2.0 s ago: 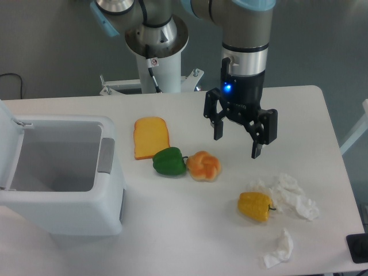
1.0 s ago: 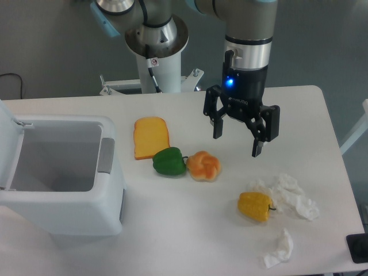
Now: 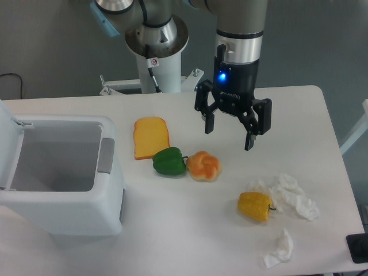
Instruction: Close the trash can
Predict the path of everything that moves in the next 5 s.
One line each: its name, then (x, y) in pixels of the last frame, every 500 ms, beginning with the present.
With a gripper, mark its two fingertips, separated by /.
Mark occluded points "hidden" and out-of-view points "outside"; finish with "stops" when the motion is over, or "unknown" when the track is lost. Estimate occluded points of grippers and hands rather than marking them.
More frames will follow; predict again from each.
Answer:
gripper: (248, 148)/(211, 132) (212, 153)/(172, 139) (168, 151)/(120, 137) (129, 143)/(80, 125) (85, 126)/(33, 99) (47, 96)/outside (13, 74)/outside outside outside outside outside

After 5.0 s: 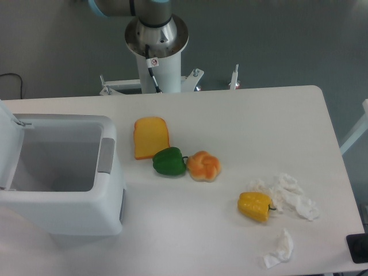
white trash can lid: (7, 144) (7, 144) (7, 143) (7, 139) (11, 137) (24, 143) (33, 147) (39, 150) (43, 152) (45, 153) (46, 153)
gripper: outside outside outside outside outside (2, 133)/outside (23, 139)/outside (49, 146)/(9, 116) (63, 151)/(24, 121) (68, 152)/(29, 123) (73, 155)/(35, 127)

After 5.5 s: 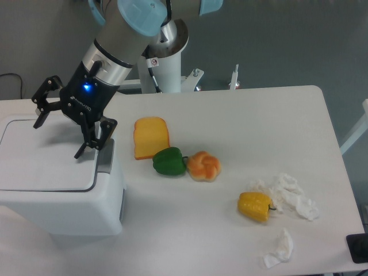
gripper: (74, 156)/(37, 127) (80, 156)/(43, 130) (81, 157)/(44, 130) (81, 157)/(44, 130) (82, 157)/(45, 131) (82, 157)/(45, 131) (83, 157)/(46, 131) (87, 152)/(47, 126) (157, 149)/(112, 128) (233, 142)/(186, 126) (288, 119)/(242, 112)

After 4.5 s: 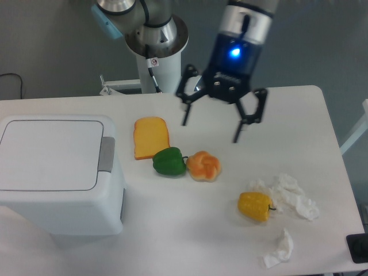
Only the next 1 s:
gripper: (233, 142)/(186, 126) (288, 119)/(242, 112) (292, 105)/(254, 97)

